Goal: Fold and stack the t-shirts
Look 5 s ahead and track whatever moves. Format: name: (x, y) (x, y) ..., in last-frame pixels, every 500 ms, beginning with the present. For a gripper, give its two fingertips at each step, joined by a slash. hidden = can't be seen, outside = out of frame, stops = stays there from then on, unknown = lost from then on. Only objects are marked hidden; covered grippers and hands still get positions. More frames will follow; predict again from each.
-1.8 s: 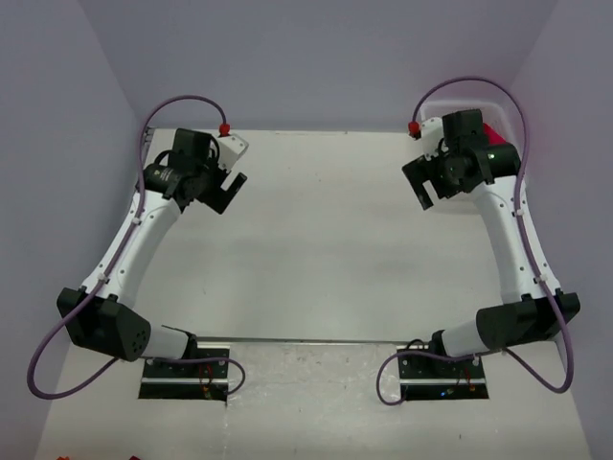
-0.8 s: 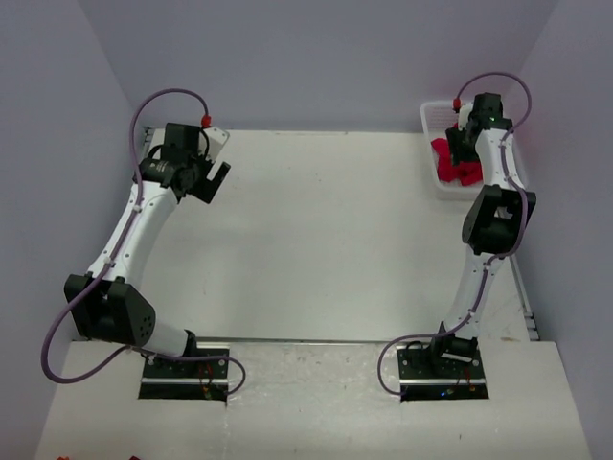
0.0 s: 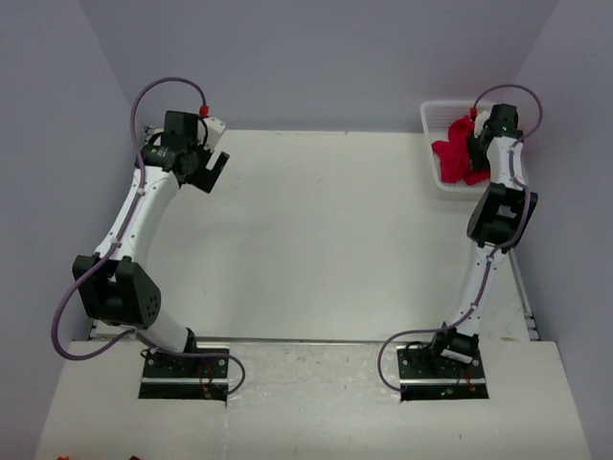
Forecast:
red t-shirt: (466, 153) (456, 133) (446, 121) (434, 142) (407, 132) (381, 127) (354, 204) (354, 245) stops
robot's left gripper: (175, 167)/(208, 182) (178, 170)/(210, 184) (185, 169)/(216, 183) (179, 167)/(211, 183) (177, 169)/(210, 184) (169, 168)/(204, 183) (165, 168)/(199, 182) (215, 181)/(239, 200) (258, 190)/(276, 206) (300, 175)/(318, 193) (311, 191)/(329, 209)
robot's right gripper: (476, 168)/(488, 165) (475, 157)/(475, 157) (471, 74)/(471, 74) (454, 92)/(454, 92) outside (424, 10)/(424, 10) (375, 141)/(376, 139) (380, 147)/(404, 126) (391, 205)/(410, 187) (386, 218)/(402, 203) (397, 211)/(411, 201)

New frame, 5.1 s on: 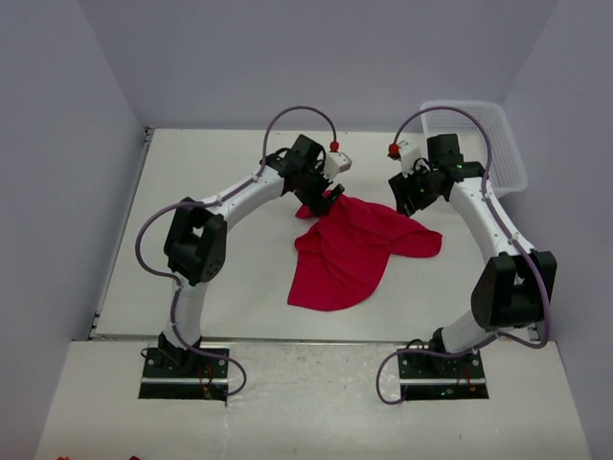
red t-shirt: (354, 245) (354, 245) (354, 245) (354, 245) (351, 242) (327, 231) (298, 221) (283, 218) stops
robot's left gripper: (311, 195)/(329, 212) (313, 192)/(329, 208) (318, 198)/(326, 205) (315, 203)/(315, 203) (295, 184)/(295, 184) (277, 168)/(277, 168) (214, 152)/(214, 152) (198, 158)/(198, 158) (201, 164)/(201, 164) stops
robot's right gripper: (399, 210)/(412, 201) (404, 208)/(416, 201) (406, 207)/(416, 202) (403, 210)/(416, 203) (396, 226)/(408, 217) (394, 228)/(407, 218) (374, 244)/(385, 229) (344, 267)/(353, 252) (306, 288)/(314, 274) (301, 310)/(308, 295) (296, 299)/(305, 286)

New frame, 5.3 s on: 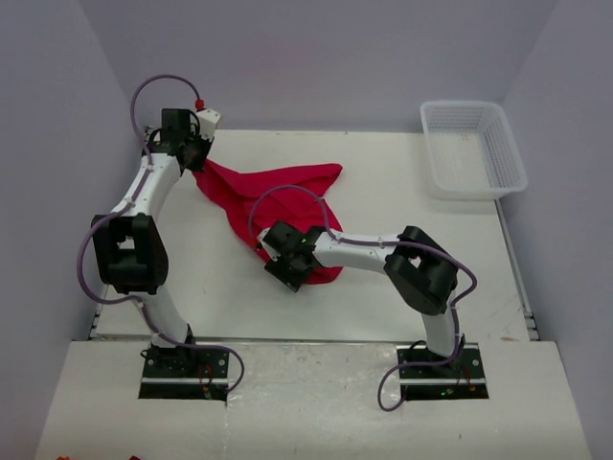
red t-shirt: (281, 213) (273, 206) (265, 195) (275, 177) (312, 151) (318, 169) (399, 219) (446, 226) (378, 212) (307, 226) (285, 230)
robot's left gripper: (201, 162)/(201, 162) (192, 164)/(192, 164) (175, 132)/(175, 132) (161, 122)/(161, 122) (134, 111)/(134, 111) (80, 83)/(80, 83) outside (116, 94)/(116, 94) (154, 148)/(154, 148) (149, 148)/(180, 159) (159, 154)/(196, 163)
robot's right gripper: (293, 287)/(302, 275) (298, 270)/(298, 270) (356, 226)/(356, 226) (378, 119)/(378, 119) (458, 80)/(458, 80) (509, 92)/(509, 92) (569, 111)/(569, 111) (441, 76)/(441, 76) (342, 79)/(342, 79) (318, 136)/(343, 101) (348, 144)/(380, 118)

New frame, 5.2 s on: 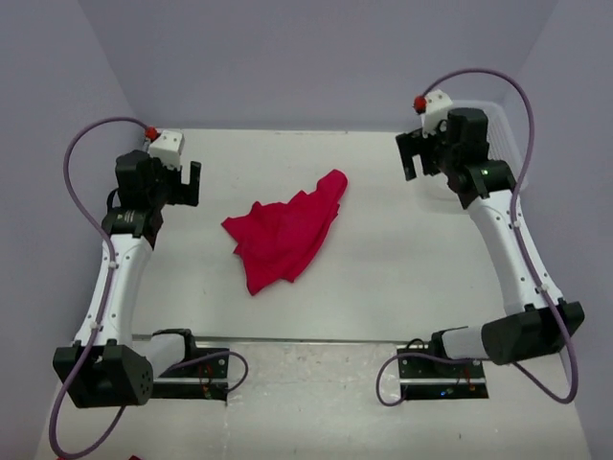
robot's left gripper: (160, 179)/(197, 184) (156, 217)/(192, 216) (153, 216)/(190, 215) (173, 222)/(206, 224) (191, 218)/(223, 221) (195, 221)/(227, 226) (187, 218)/(219, 219) (187, 218)/(219, 218) (187, 218)/(219, 218) (172, 216)/(204, 209) (187, 190)/(212, 171)
robot's right gripper: (404, 160)/(440, 146) (409, 224)/(441, 223) (406, 216)/(436, 216) (405, 210)/(435, 209) (405, 210)/(435, 209) (405, 210)/(435, 209) (405, 210)/(435, 209) (405, 210)/(435, 209) (405, 210)/(435, 209) (406, 202)/(439, 205) (373, 170)/(407, 164)

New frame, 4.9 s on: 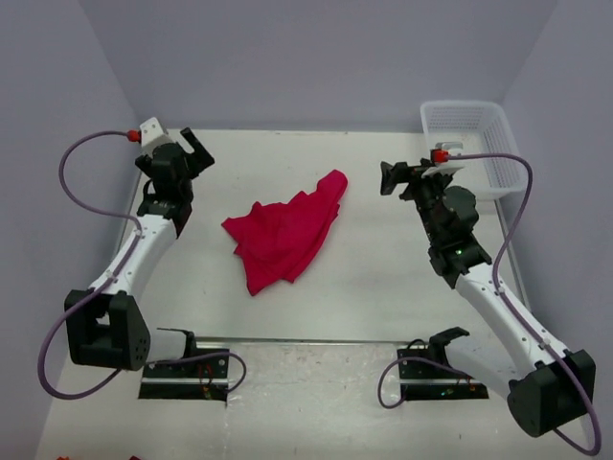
red t-shirt: (285, 230) (285, 230) (285, 230) (285, 230) (285, 230) (285, 230) (279, 224) (266, 213) (269, 210) (280, 196) (284, 187)
robot's left gripper: (172, 167)/(199, 148) (219, 201)/(249, 190) (230, 190)/(254, 184) (251, 199)/(264, 197) (260, 206)/(264, 205) (262, 207)/(262, 207) (253, 181)/(253, 181) (246, 168)/(246, 168) (246, 173)/(246, 173) (240, 164)/(240, 164) (200, 108)/(200, 108)
robot's right gripper: (385, 162)/(421, 159) (350, 156)/(380, 149) (337, 149)/(364, 149) (340, 156)/(365, 156) (344, 165)/(369, 165) (341, 173)/(366, 174) (330, 191)/(354, 193) (326, 201)/(343, 203) (323, 200)/(325, 200) (331, 185)/(331, 185) (380, 149)/(380, 149)

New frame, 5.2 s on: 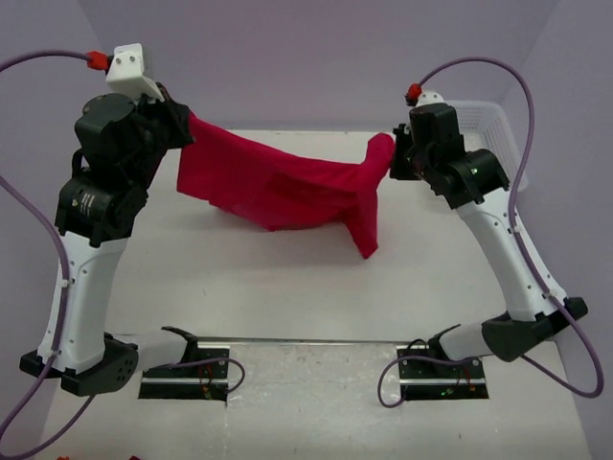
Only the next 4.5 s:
red t-shirt: (284, 185) (286, 201) (288, 210) (289, 214) (289, 217) stops
robot's left gripper: (187, 107)/(187, 107) (153, 102)/(153, 102) (118, 94)/(118, 94) (209, 130)/(209, 130) (208, 133)/(208, 133) (173, 132)/(206, 124) (203, 200)/(236, 192) (200, 217)/(232, 208) (201, 218)/(233, 209) (200, 222)/(233, 214)
robot's right gripper: (392, 162)/(392, 162) (427, 178)/(427, 178) (445, 176)/(445, 176) (393, 175)/(393, 175) (385, 154)/(385, 154) (385, 150)/(415, 150) (388, 241)/(403, 240) (379, 260)/(396, 258) (382, 265)/(396, 263) (389, 259)/(395, 258)

